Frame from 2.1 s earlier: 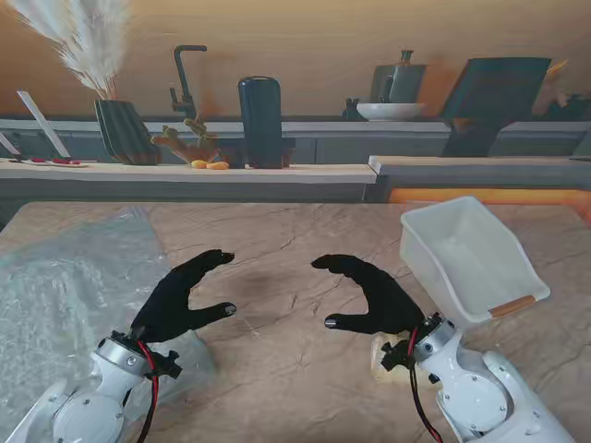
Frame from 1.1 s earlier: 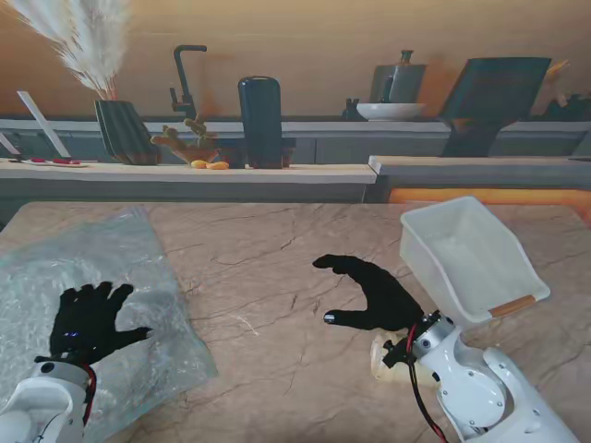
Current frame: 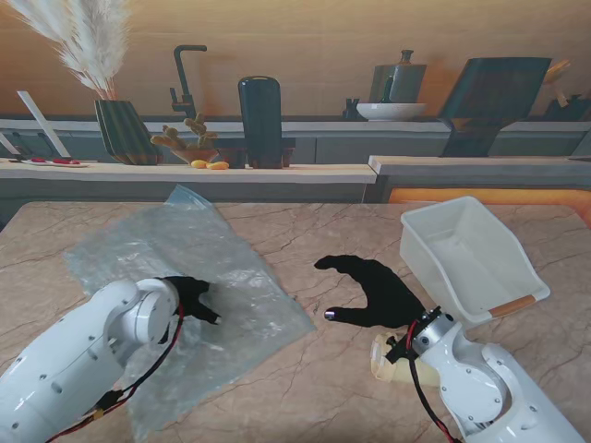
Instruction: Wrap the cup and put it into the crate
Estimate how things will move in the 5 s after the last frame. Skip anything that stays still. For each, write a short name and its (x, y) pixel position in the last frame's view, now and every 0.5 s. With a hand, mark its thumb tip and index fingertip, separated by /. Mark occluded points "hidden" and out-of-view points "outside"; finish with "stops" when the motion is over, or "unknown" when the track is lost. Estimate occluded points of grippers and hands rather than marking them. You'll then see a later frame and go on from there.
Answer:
translucent blue plastic sheet: (185, 305) (225, 315) (252, 320) (261, 316) (266, 326) (266, 322) stops
cream lidded cup: (412, 361) (412, 361) (412, 361) (412, 361) (412, 361) (412, 361) (412, 361) (412, 361) (413, 364) (399, 356) (354, 335)
left: (220, 321)/(209, 286) (251, 346)/(247, 306) (269, 355)/(275, 314) (273, 348)/(285, 309) (277, 360)/(291, 321) (276, 348)/(285, 315) (280, 330)/(285, 296) (272, 319)/(273, 278) (256, 320)/(254, 277) (247, 324)/(244, 281) (226, 336)/(223, 292)
right: (325, 315)/(315, 265) (329, 313)/(319, 265) (330, 314)/(320, 264) (329, 314)/(319, 265) (327, 312)/(318, 265) (328, 310)/(319, 264) (345, 324)/(334, 275) (376, 368)/(359, 314) (398, 388)/(369, 341) (387, 380)/(359, 342) (344, 364)/(318, 323)

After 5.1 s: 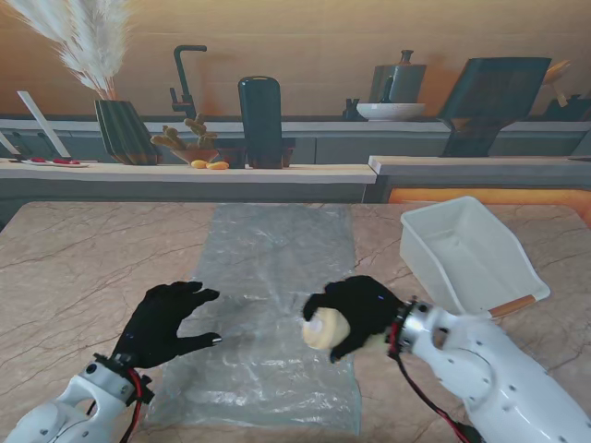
translucent blue plastic sheet: (266, 321) (266, 321) (266, 320) (266, 319) (266, 319) (266, 316) (267, 310) (268, 308) (270, 306) (271, 302) (272, 294)
cream lidded cup: (343, 330) (295, 335) (277, 342) (273, 345) (272, 343) (272, 341) (272, 338) (272, 338) (272, 338) (272, 337) (272, 333)
left: (221, 340)/(218, 294) (192, 349)/(187, 304) (174, 367)/(174, 324) (176, 396)/(183, 348) (190, 429)/(201, 368) (207, 416)/(216, 372) (213, 393)/(225, 375) (217, 385)/(229, 370) (221, 371)/(233, 358) (221, 358)/(231, 344) (222, 342)/(230, 327)
right: (332, 360)/(307, 317) (284, 363)/(256, 329) (263, 370)/(235, 341) (256, 369)/(229, 342) (250, 364)/(226, 336) (247, 359)/(226, 330) (246, 350)/(227, 319) (251, 343)/(234, 311) (258, 337)/(243, 306) (260, 334)/(246, 303) (266, 332)/(250, 297)

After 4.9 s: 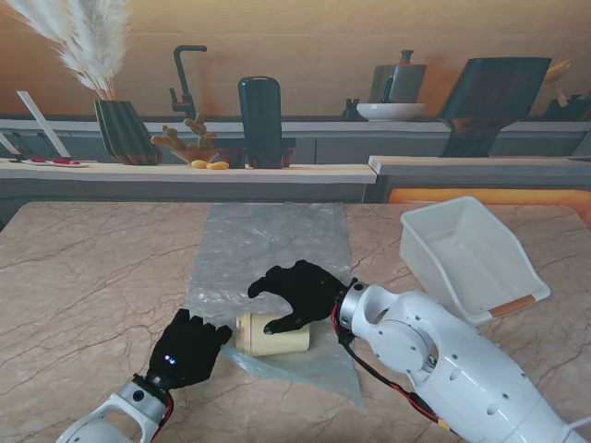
translucent blue plastic sheet: (272, 296) (272, 288) (272, 281) (272, 281) (272, 280) (271, 279) (271, 278) (270, 276) (270, 272) (275, 274) (270, 276)
cream lidded cup: (272, 334) (272, 330) (272, 328) (272, 327) (272, 327) (272, 325) (271, 322) (270, 318) (268, 308) stops
left: (222, 345)/(230, 331) (223, 332)/(229, 317) (220, 327)/(223, 308) (219, 323)/(221, 302) (221, 322)/(221, 300) (222, 317)/(220, 294) (221, 314)/(218, 291) (222, 312)/(217, 288) (233, 313)/(222, 286) (249, 338)/(252, 297) (255, 348)/(267, 302)
right: (265, 330)/(250, 295) (269, 338)/(248, 300) (272, 350)/(260, 328) (274, 358)/(260, 337) (273, 373)/(256, 357) (269, 381)/(252, 367) (267, 369)/(248, 344) (266, 357)/(244, 322) (268, 339)/(238, 300) (272, 326)/(238, 290) (281, 327)/(250, 296)

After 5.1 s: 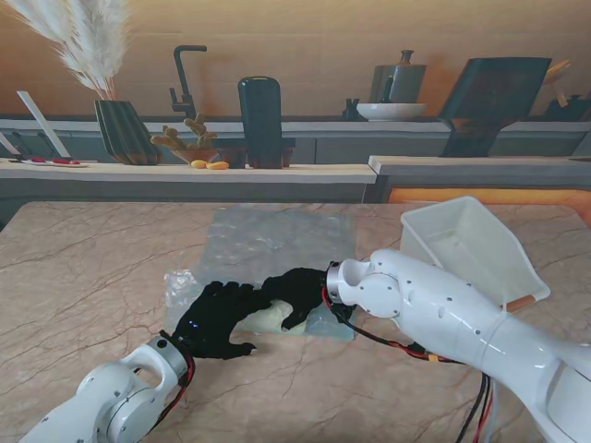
translucent blue plastic sheet: (269, 277) (272, 276) (272, 274) (272, 273) (270, 273) (267, 277) (263, 281) (259, 285) (255, 289) (252, 293) (248, 296)
cream lidded cup: (270, 311) (280, 315) (289, 313) (290, 306) (287, 306) (283, 307) (280, 309) (276, 310) (276, 308) stops
left: (256, 350)/(271, 303) (261, 347)/(279, 309) (261, 337)/(278, 301) (263, 327)/(279, 292) (266, 321)/(279, 289) (267, 324)/(278, 288) (268, 329)/(276, 288) (269, 334)/(274, 288) (269, 329)/(269, 288) (270, 324)/(263, 288) (271, 319)/(258, 288)
right: (283, 328)/(253, 297) (298, 331)/(252, 304) (307, 333)/(269, 293) (304, 321)/(279, 277) (302, 331)/(280, 284) (300, 333)/(280, 287) (298, 331)/(280, 286) (296, 330)/(280, 285) (296, 326)/(281, 282) (296, 323)/(282, 278) (295, 320)/(283, 274)

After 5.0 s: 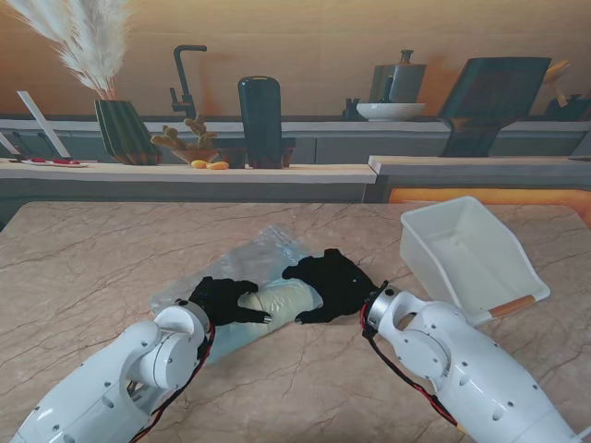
translucent blue plastic sheet: (248, 296) (245, 296) (244, 298) (258, 306) (272, 314) (280, 318) stops
cream lidded cup: (276, 304) (268, 300) (262, 299) (275, 311) (287, 323) (294, 329) (290, 320) (286, 313) (288, 313) stops
left: (271, 319)/(258, 288) (267, 312)/(253, 281) (263, 308)/(251, 276) (263, 325)/(259, 283) (262, 342)/(268, 290) (262, 352)/(274, 296) (260, 349)/(269, 300) (258, 345)/(260, 301) (261, 343)/(259, 302) (267, 341)/(258, 302) (255, 320)/(255, 284)
right: (295, 320)/(283, 274) (286, 316)/(265, 275) (280, 314)/(251, 278) (290, 329)/(255, 293) (300, 343)/(258, 308) (306, 347)/(275, 311) (303, 329)/(295, 291) (301, 323)/(283, 284) (302, 334)/(279, 289) (305, 345)/(278, 293) (302, 336)/(278, 293)

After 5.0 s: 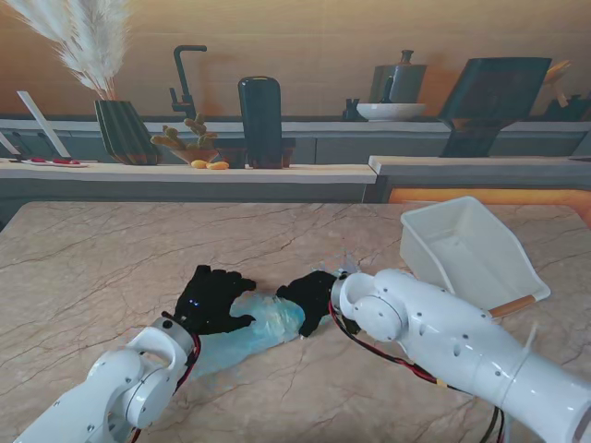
translucent blue plastic sheet: (276, 319) (289, 326) (293, 319) (293, 317) (288, 316) (279, 314) (272, 312) (267, 303) (262, 294) (267, 301) (274, 311)
cream lidded cup: (290, 317) (303, 328) (306, 323) (304, 318) (299, 313) (292, 309) (286, 304) (283, 297) (280, 289) (286, 298) (295, 312)
left: (255, 320)/(255, 284) (280, 344)/(284, 300) (283, 344)/(299, 298) (280, 340)/(296, 294) (281, 335)/(290, 291) (286, 326)/(284, 287) (289, 318)/(279, 283) (280, 313)/(272, 275) (271, 307)/(265, 267) (276, 316)/(272, 275) (285, 330)/(283, 288)
right: (302, 336)/(278, 293) (304, 352)/(277, 309) (300, 339)/(279, 305) (300, 327)/(290, 295) (302, 326)/(293, 290) (306, 332)/(288, 288) (307, 335)/(283, 285) (301, 324)/(277, 275) (295, 312)/(271, 265) (296, 322)/(270, 275) (300, 337)/(271, 290)

